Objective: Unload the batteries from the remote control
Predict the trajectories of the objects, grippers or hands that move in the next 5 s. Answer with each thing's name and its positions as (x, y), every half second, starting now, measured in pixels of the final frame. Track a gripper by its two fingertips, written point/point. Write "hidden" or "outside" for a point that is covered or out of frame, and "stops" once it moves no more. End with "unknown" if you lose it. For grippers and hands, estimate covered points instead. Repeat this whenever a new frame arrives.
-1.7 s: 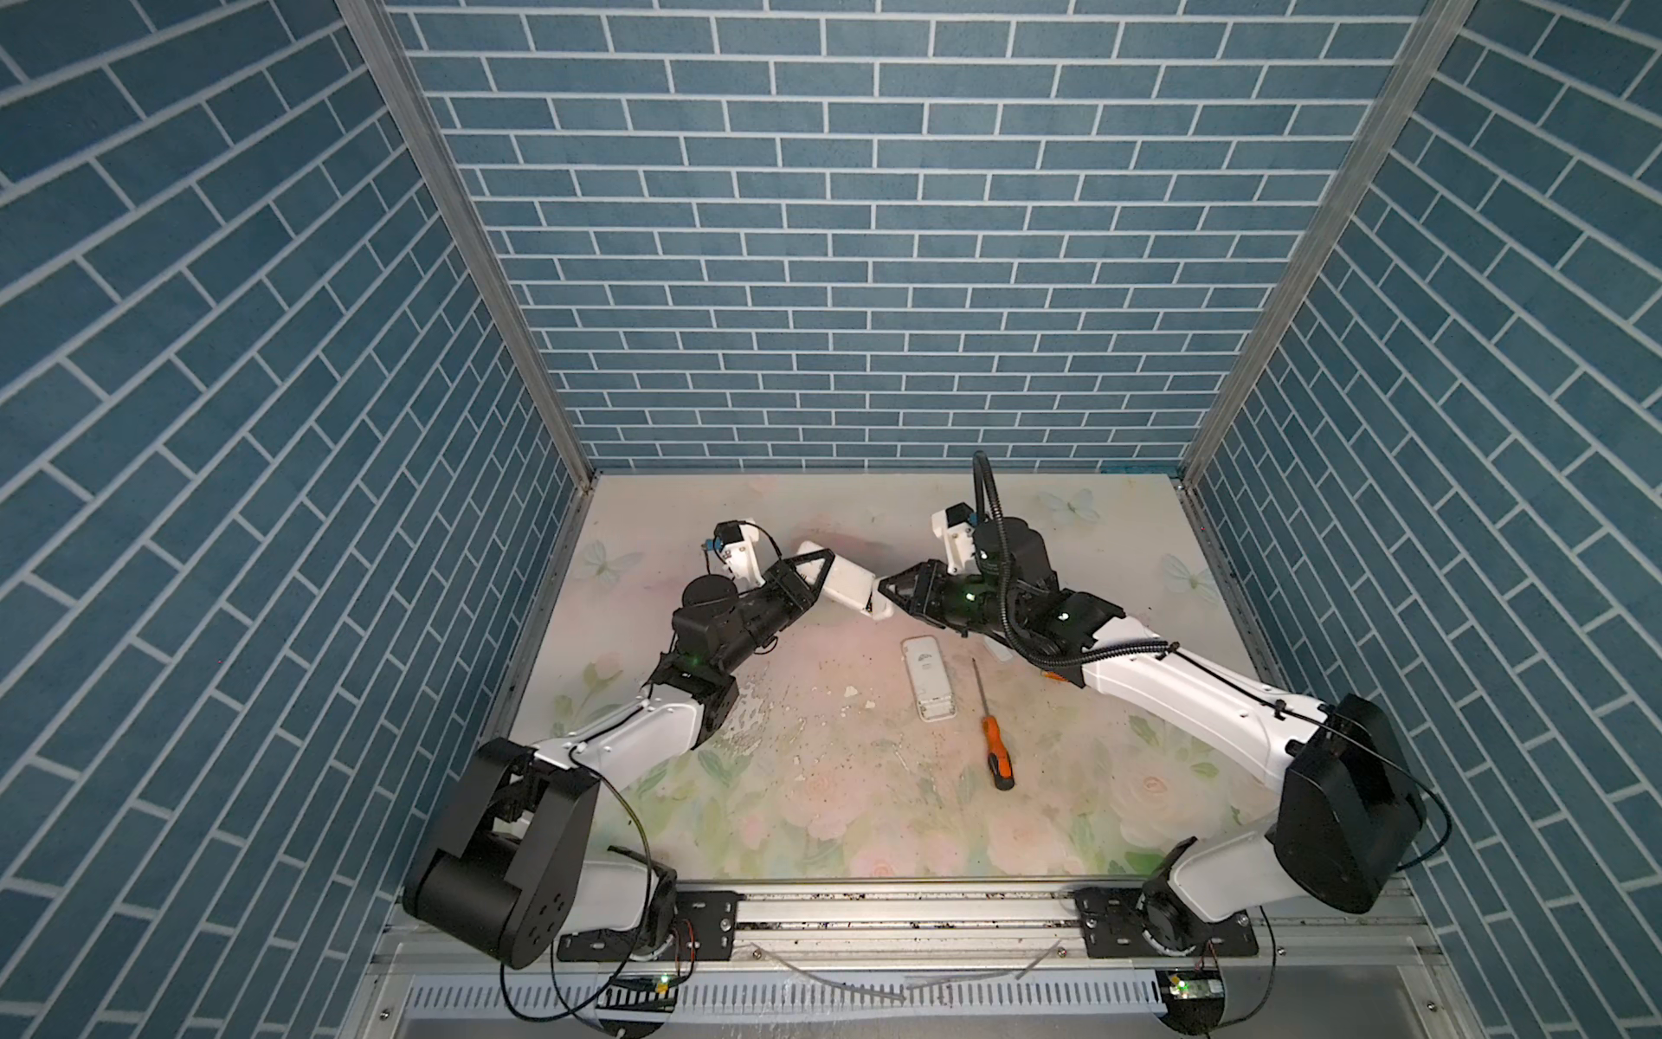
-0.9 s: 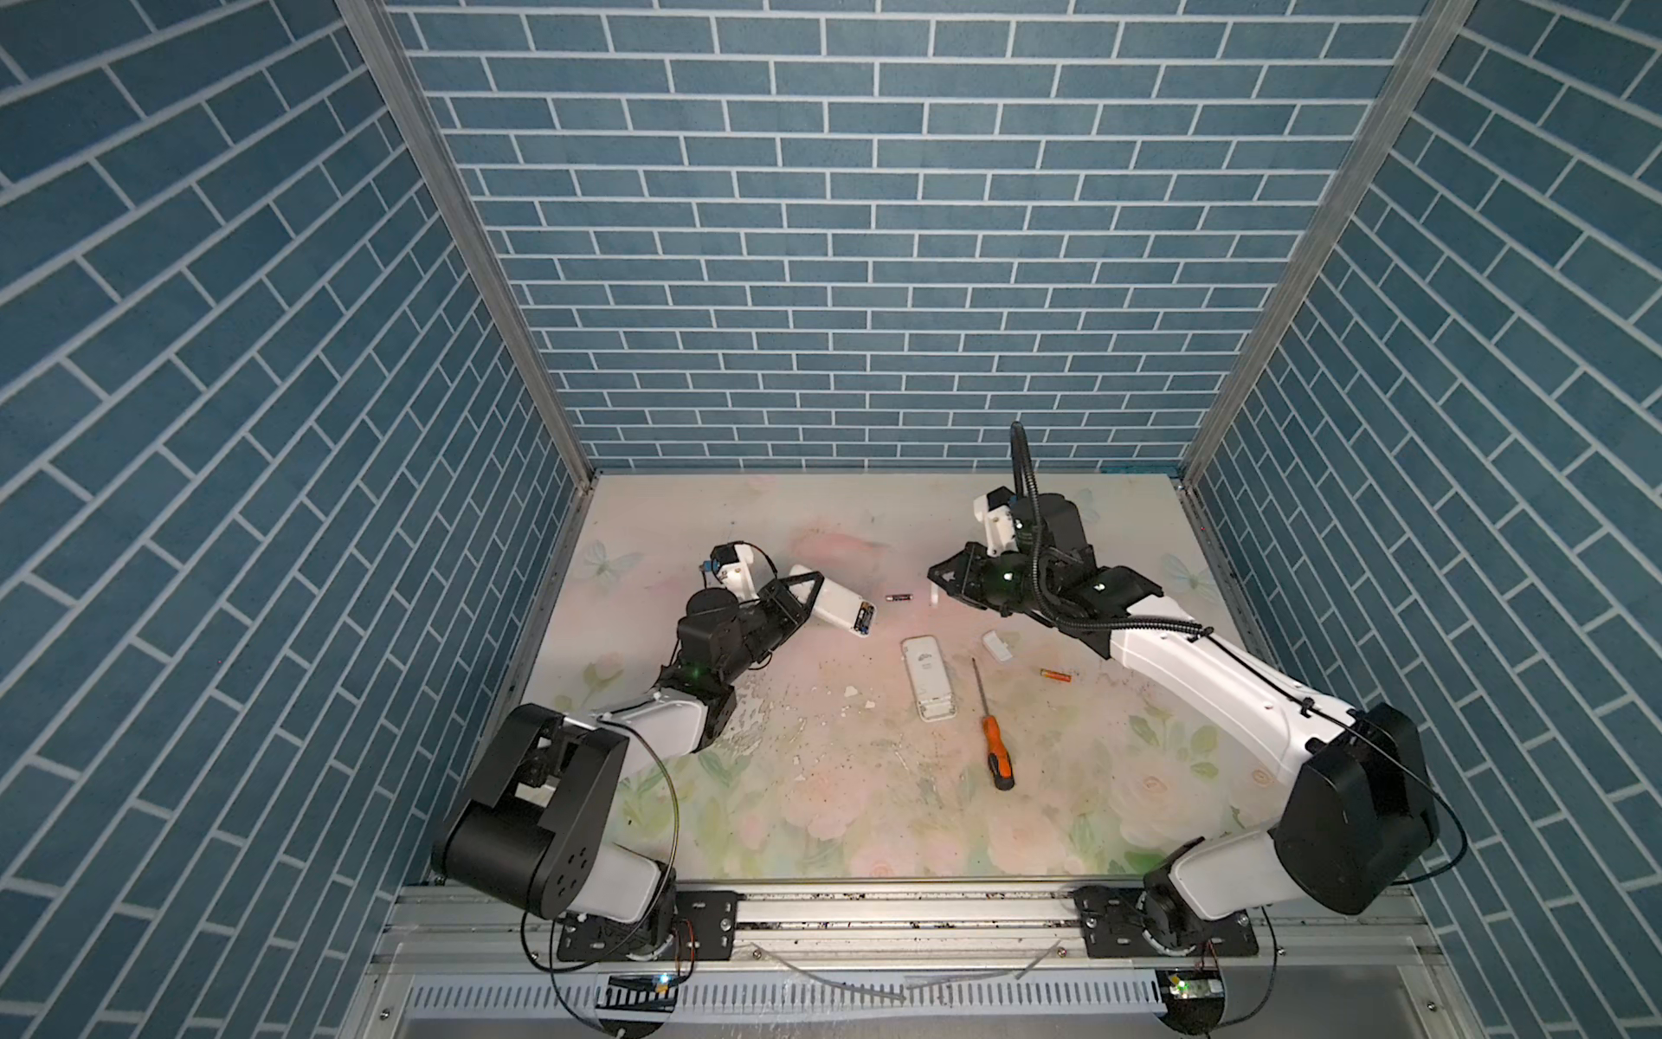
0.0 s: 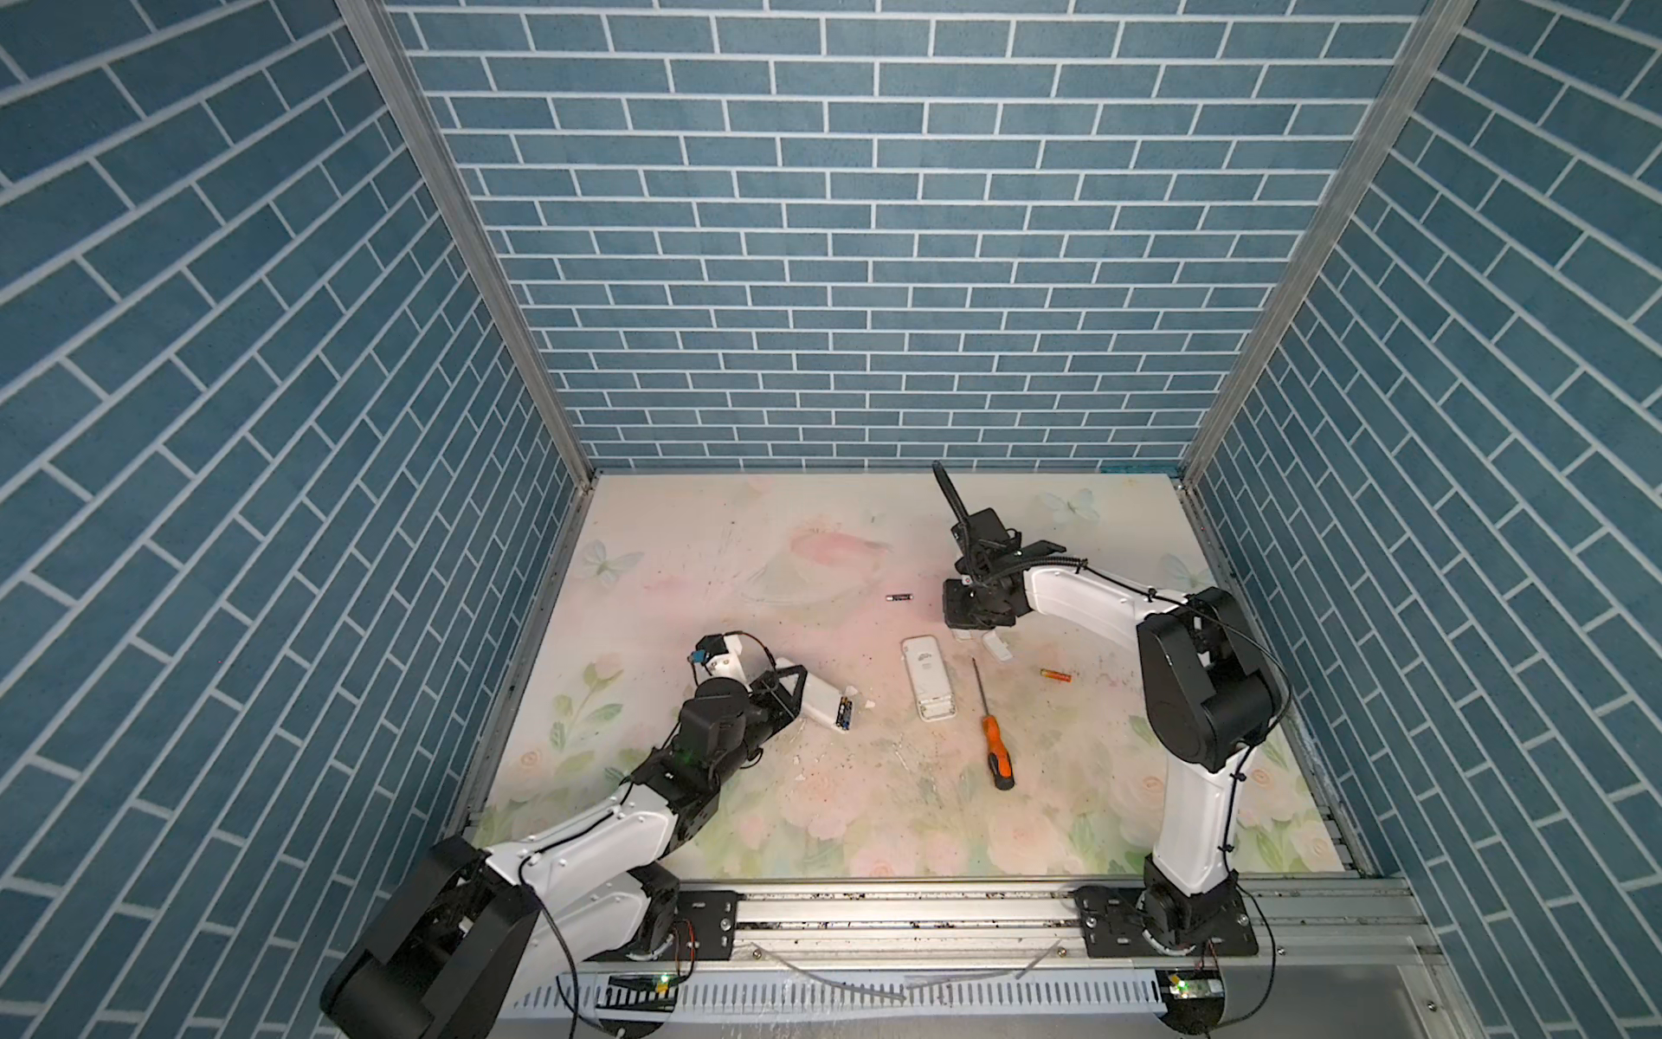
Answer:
white remote with open battery compartment: (815, 696) (813, 709) (809, 717) (804, 724) stops
orange and black screwdriver: (992, 735) (992, 735) (992, 735) (992, 735) (992, 735) (992, 735) (992, 735) (992, 735) (991, 724) (975, 699) (949, 684)
robot's left gripper: (798, 675)/(804, 671) (793, 695)/(799, 690) (782, 708)/(796, 697) (768, 716)/(786, 700) (755, 733)/(776, 714) (746, 738)/(771, 714) (732, 737)/(760, 710) (770, 704)/(799, 680) (792, 695)/(821, 673) (874, 667)/(898, 647) (926, 643)/(944, 628)
robot's right gripper: (952, 618)/(959, 618) (947, 611)/(961, 612) (950, 585)/(964, 585) (944, 593)/(958, 594) (953, 602)/(969, 602) (972, 660)/(995, 658) (993, 742)/(1023, 741) (980, 769)/(1009, 769) (984, 768)/(1003, 768) (974, 741)/(992, 738) (948, 730)/(965, 726)

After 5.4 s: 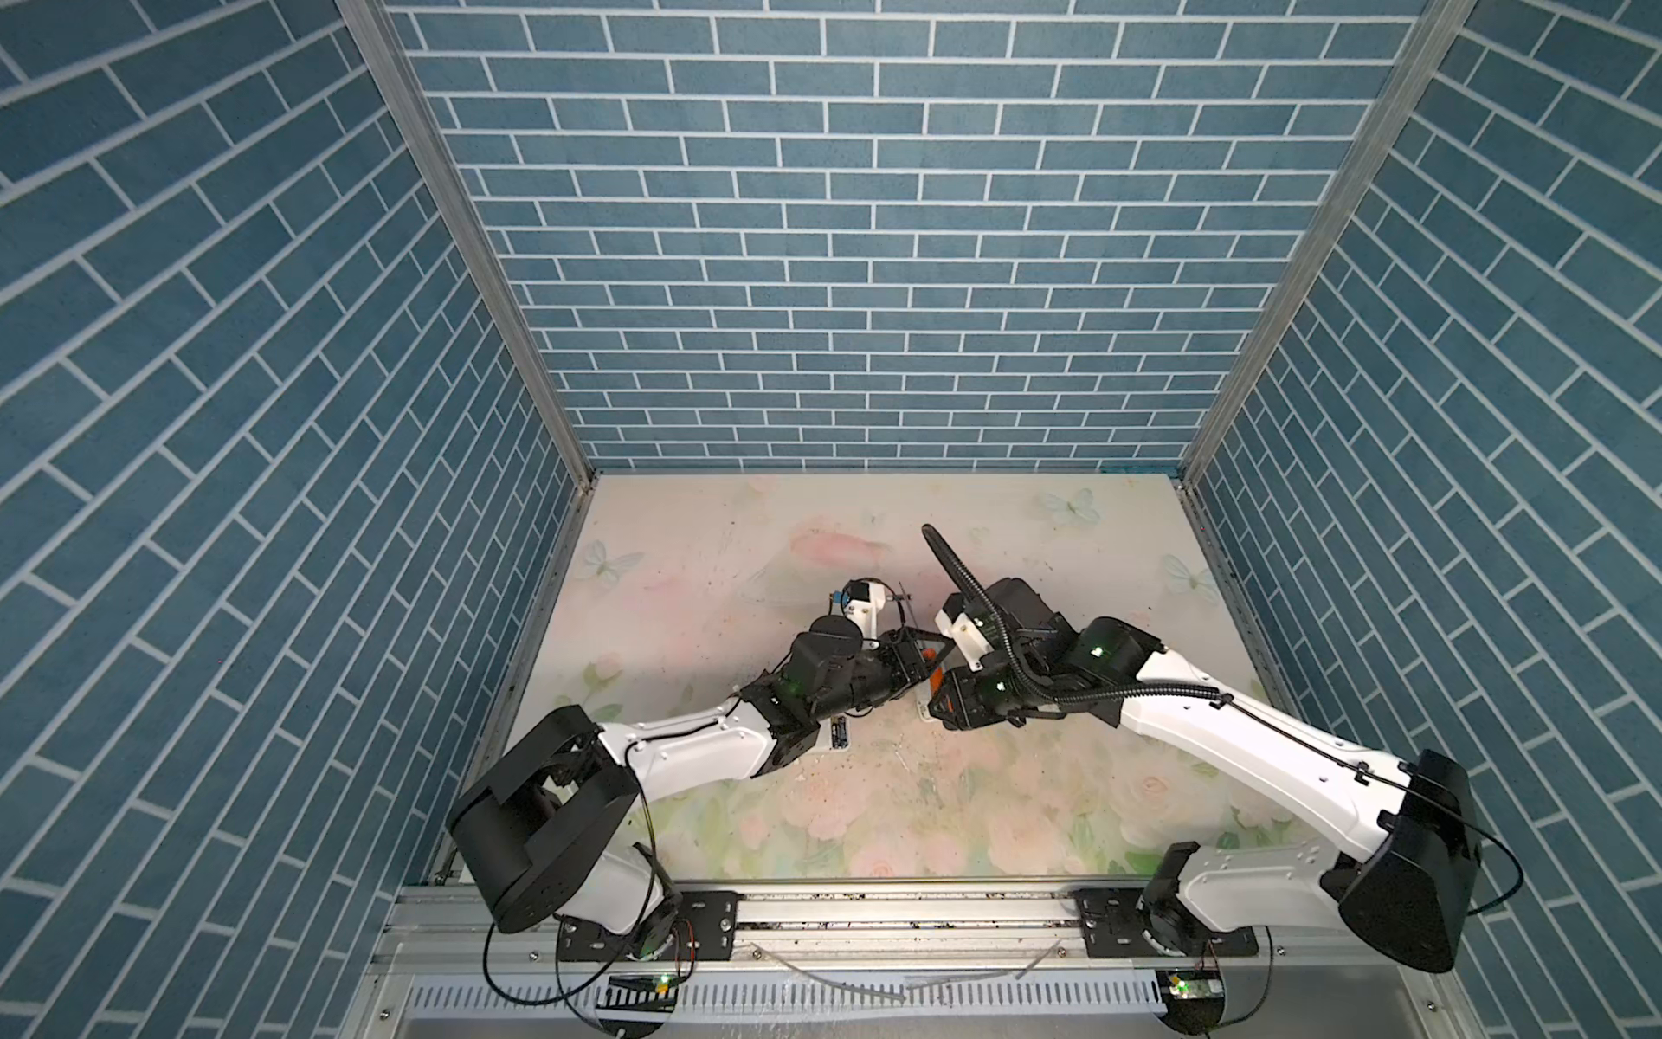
orange and black screwdriver: (940, 675) (938, 645) (940, 614) (940, 585) (935, 569) (935, 564) (938, 568) (944, 579) (950, 610) (945, 657) (938, 707)
robot's left gripper: (937, 654)/(953, 642) (941, 647)/(947, 642) (956, 600)/(960, 592) (953, 565)/(955, 557) (954, 557)/(954, 549) (954, 550)/(953, 542) (954, 561)/(956, 548) (928, 571)/(936, 555) (849, 559)/(858, 542) (793, 645)/(812, 628) (741, 738)/(772, 721)
robot's right gripper: (932, 710)/(949, 706) (929, 704)/(946, 700) (947, 651)/(966, 648) (943, 611)/(963, 608) (931, 590)/(958, 587) (934, 577)/(951, 575) (939, 587)/(955, 583) (948, 595)/(965, 591) (955, 625)/(972, 619) (946, 659)/(962, 652) (943, 714)/(958, 707)

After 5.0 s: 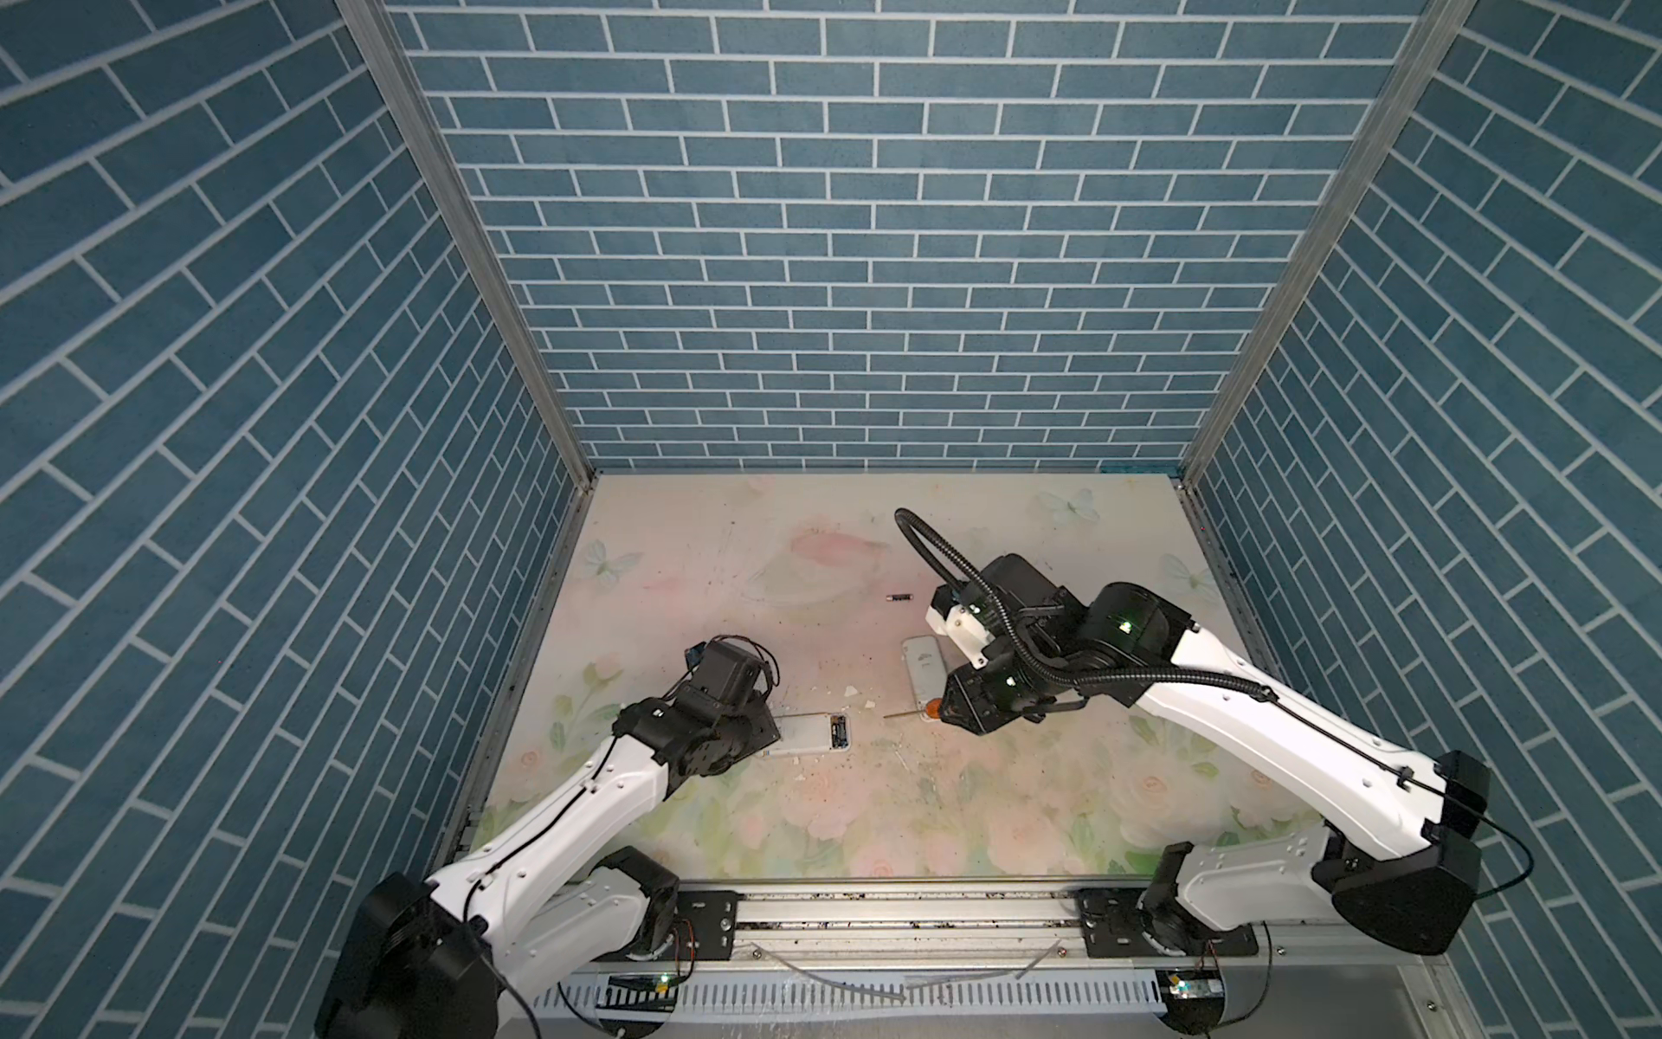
white remote with open battery compartment: (800, 732) (800, 732) (800, 732) (800, 732) (800, 732) (800, 732) hidden hidden hidden hidden (862, 743)
robot's left gripper: (741, 738)/(772, 721) (768, 696)/(799, 687) (778, 707)/(805, 699) (778, 727)/(803, 716) (777, 740)/(813, 729) (790, 744)/(836, 748) (767, 738)/(817, 749) (763, 751)/(812, 766) (788, 743)/(822, 755) (826, 750)/(856, 769) (860, 741)/(886, 764)

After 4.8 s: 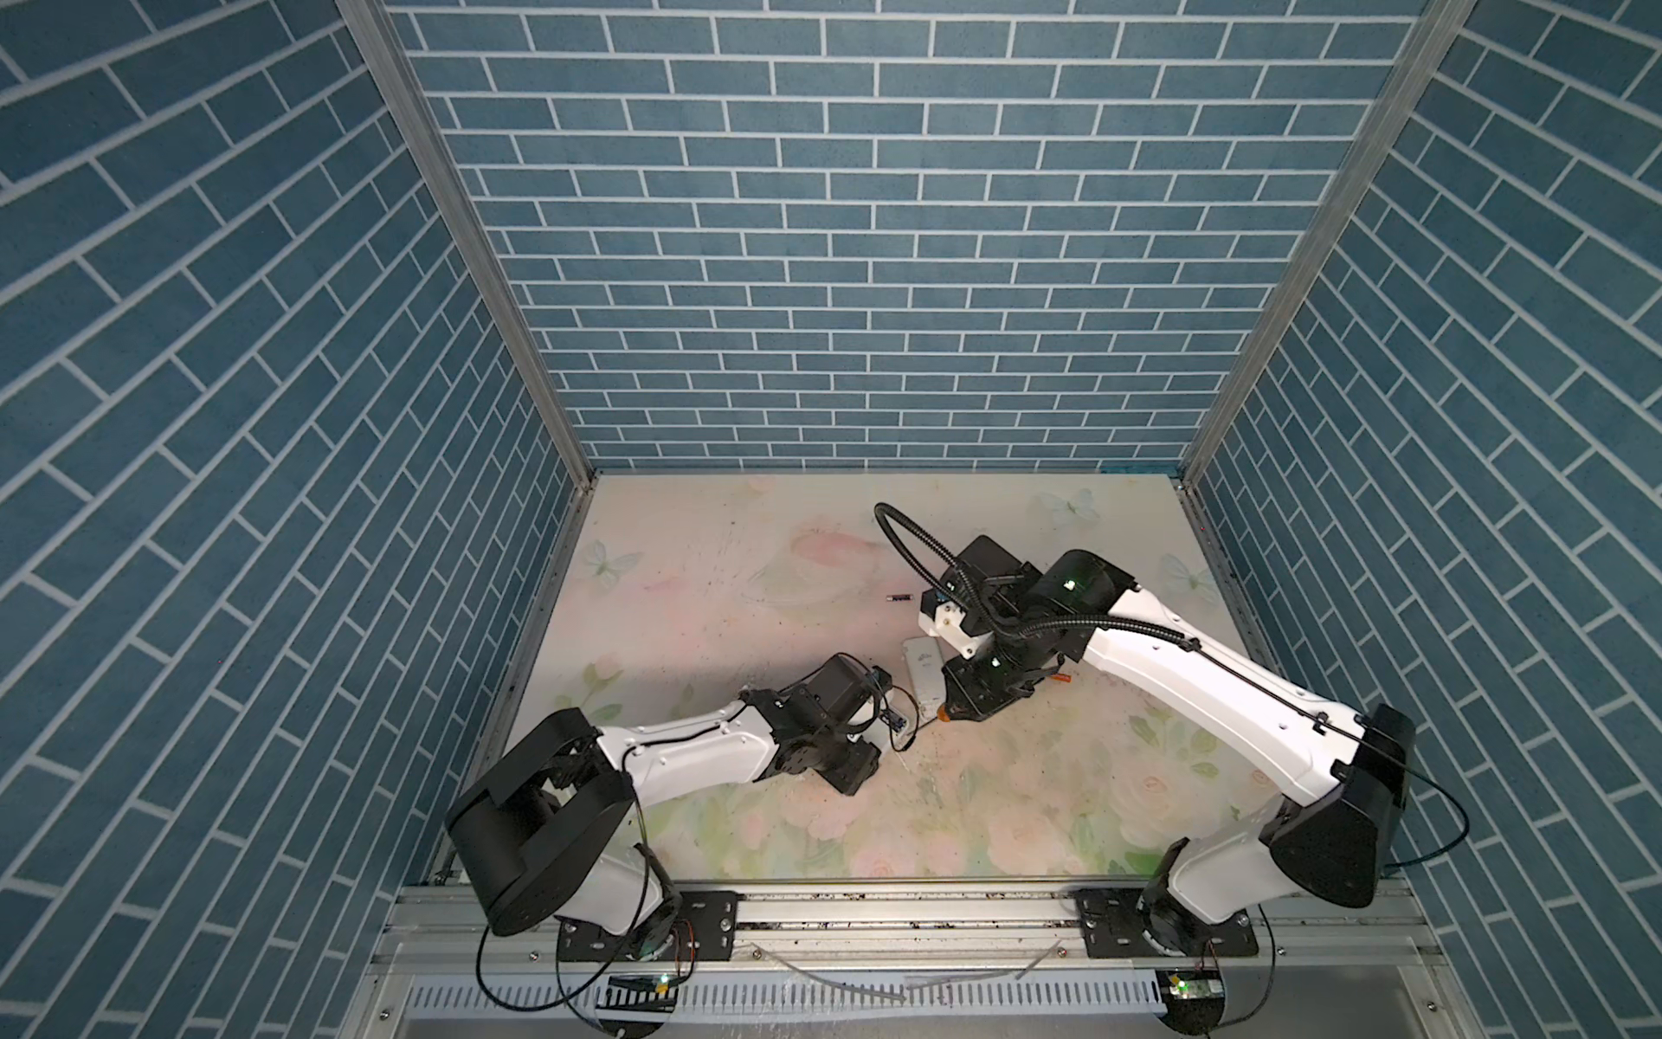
robot's left gripper: (847, 748)/(874, 771) (866, 738)/(892, 761) (860, 743)/(889, 768) (848, 756)/(883, 781) (844, 759)/(880, 783) (843, 761)/(879, 785) (843, 761)/(879, 785) (844, 761)/(879, 784) (847, 759)/(882, 783) (844, 762)/(880, 786) (843, 704)/(885, 709)

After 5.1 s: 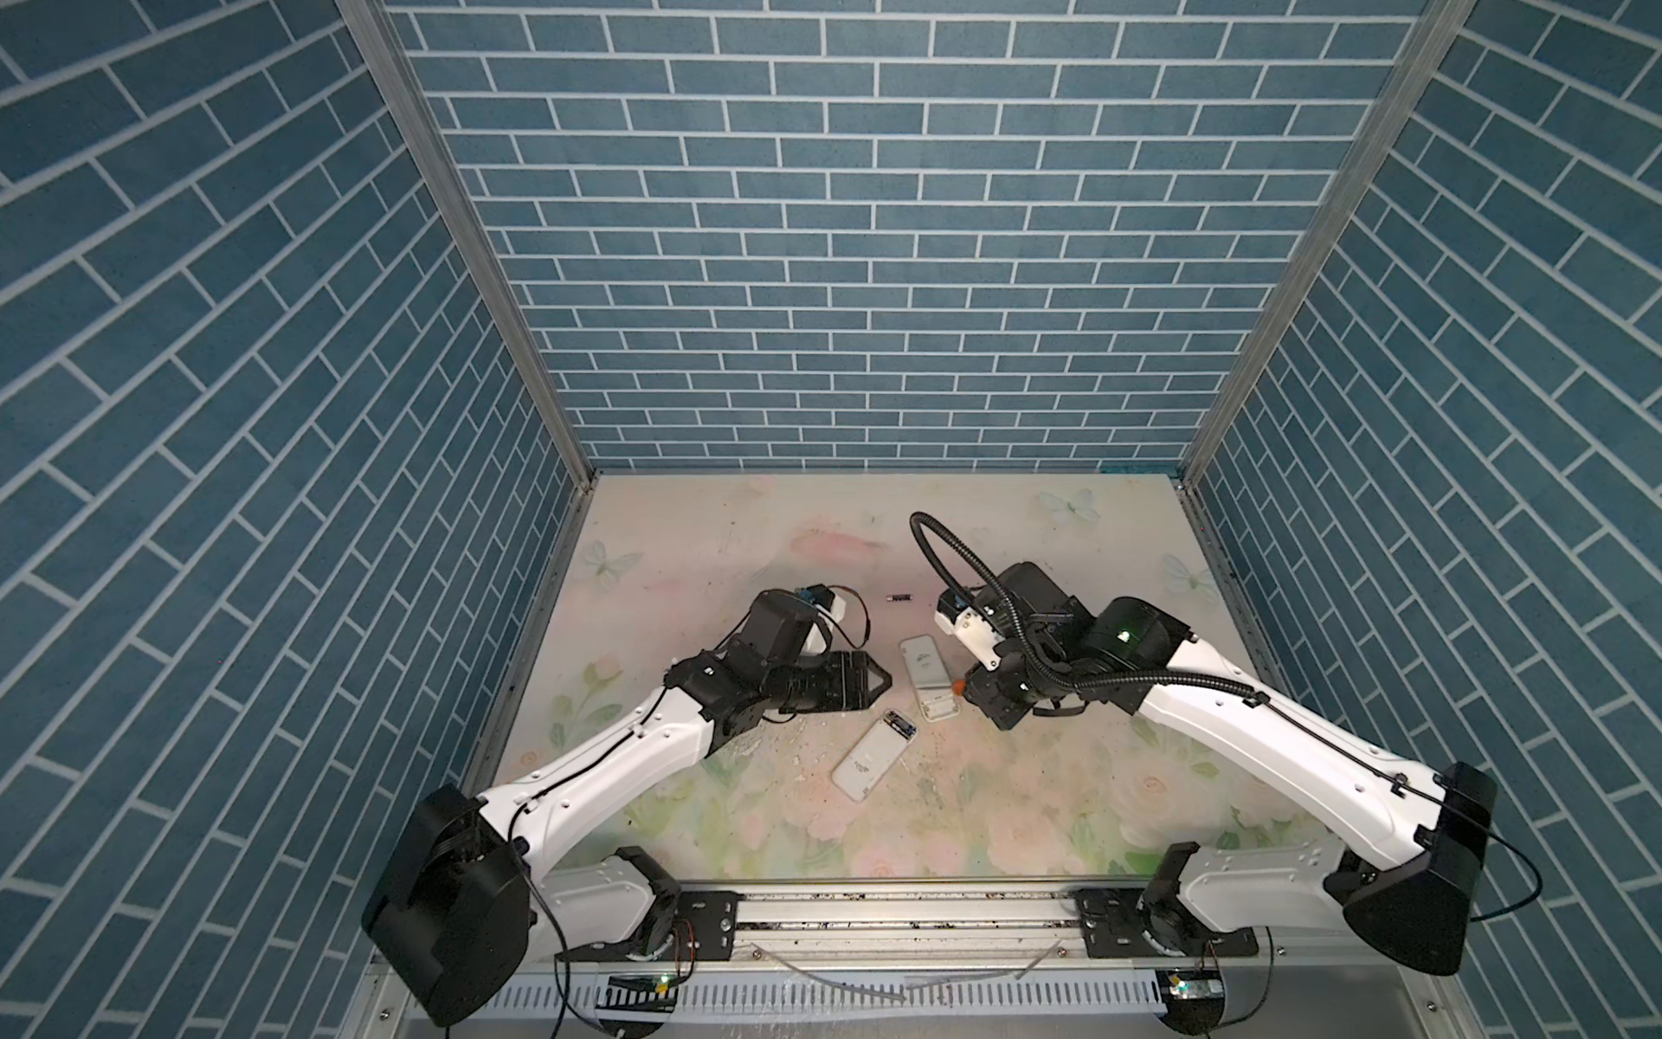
orange and black screwdriver: (963, 686) (943, 595) (932, 580) (924, 571) (921, 564) (920, 552) (923, 541) (934, 547) (957, 572) (971, 613) (975, 661)
robot's left gripper: (852, 684)/(891, 680) (920, 599)/(931, 571) (933, 566)/(935, 546) (933, 563)/(935, 549) (932, 555)/(932, 544) (934, 534)/(934, 524) (934, 528)/(933, 518) (934, 526)/(932, 516) (923, 584)/(928, 559) (829, 678)/(861, 660) (822, 760)/(868, 766)
robot's right gripper: (966, 694)/(978, 683) (941, 606)/(956, 596) (931, 590)/(946, 580) (922, 584)/(937, 574) (918, 578)/(933, 570) (906, 561)/(930, 553) (909, 552)/(932, 546) (913, 545)/(929, 541) (938, 582)/(954, 577) (987, 647)/(1002, 638) (981, 713)/(993, 700)

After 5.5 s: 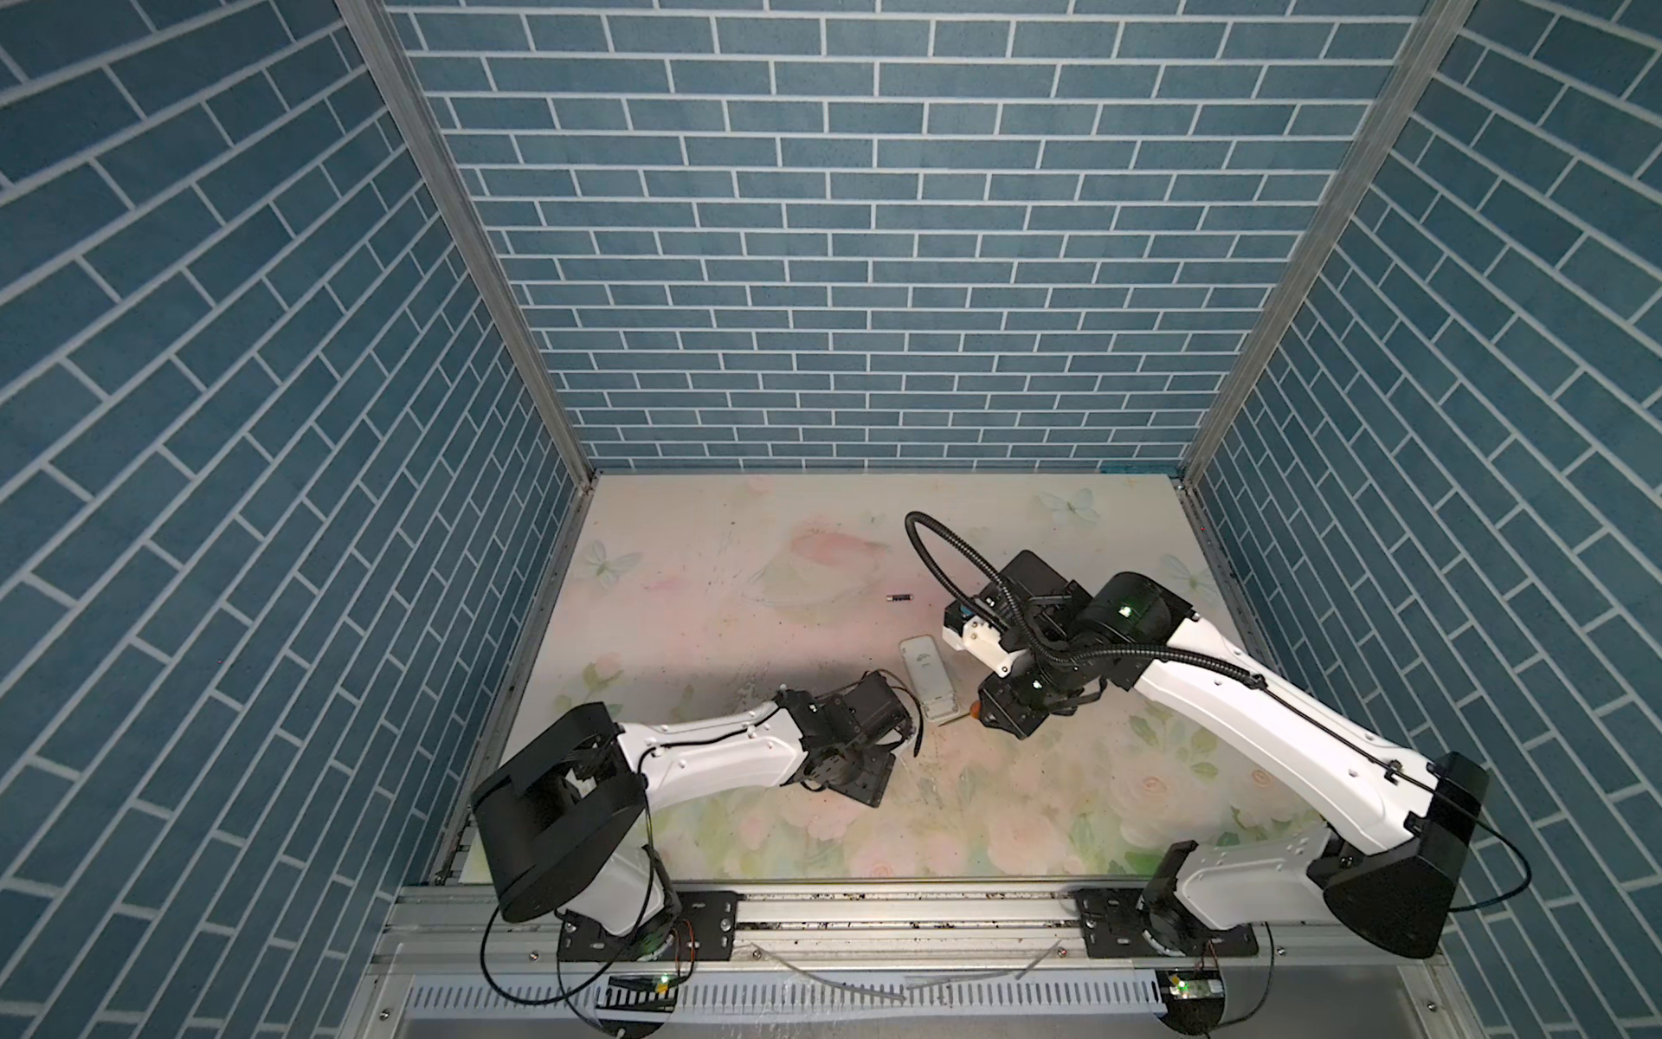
robot's left gripper: (837, 764)/(880, 782) (844, 759)/(884, 777) (854, 757)/(885, 777) (862, 763)/(889, 787) (866, 764)/(891, 790) stops

